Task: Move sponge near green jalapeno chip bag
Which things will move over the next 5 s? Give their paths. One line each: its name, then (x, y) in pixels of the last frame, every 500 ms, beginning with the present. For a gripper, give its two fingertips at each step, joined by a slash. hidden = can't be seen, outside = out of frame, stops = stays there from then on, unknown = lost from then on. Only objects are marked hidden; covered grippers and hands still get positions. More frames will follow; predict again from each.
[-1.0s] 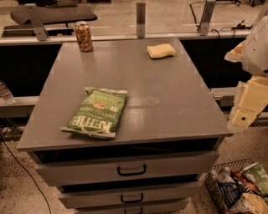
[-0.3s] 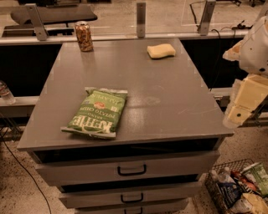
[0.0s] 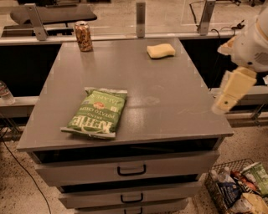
robot gripper with yellow fingers: (216, 111)/(218, 50) (194, 89)/(207, 36) (186, 80)/(203, 31) (181, 77)/(200, 32) (167, 69)/(192, 35) (162, 66)/(185, 38) (157, 62)/(177, 40) (155, 59)/(171, 43) (158, 57)/(165, 46) (161, 55)/(164, 47) (160, 52)/(162, 45)

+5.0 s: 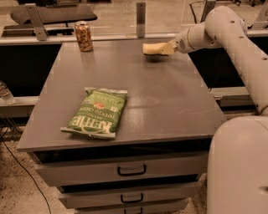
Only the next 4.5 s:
yellow sponge: (156, 49) (149, 48) (142, 48) (141, 55) (140, 62) (141, 70) (144, 81) (142, 88) (139, 91) (139, 91)
robot gripper with yellow fingers: (160, 52)/(162, 45) (153, 50)/(156, 44) (148, 49)/(151, 43) (149, 56)/(151, 50) (149, 63)/(151, 56) (151, 72)/(152, 64) (155, 82)/(156, 75) (152, 91)/(155, 80) (146, 104)/(153, 80) (148, 112)/(159, 72)

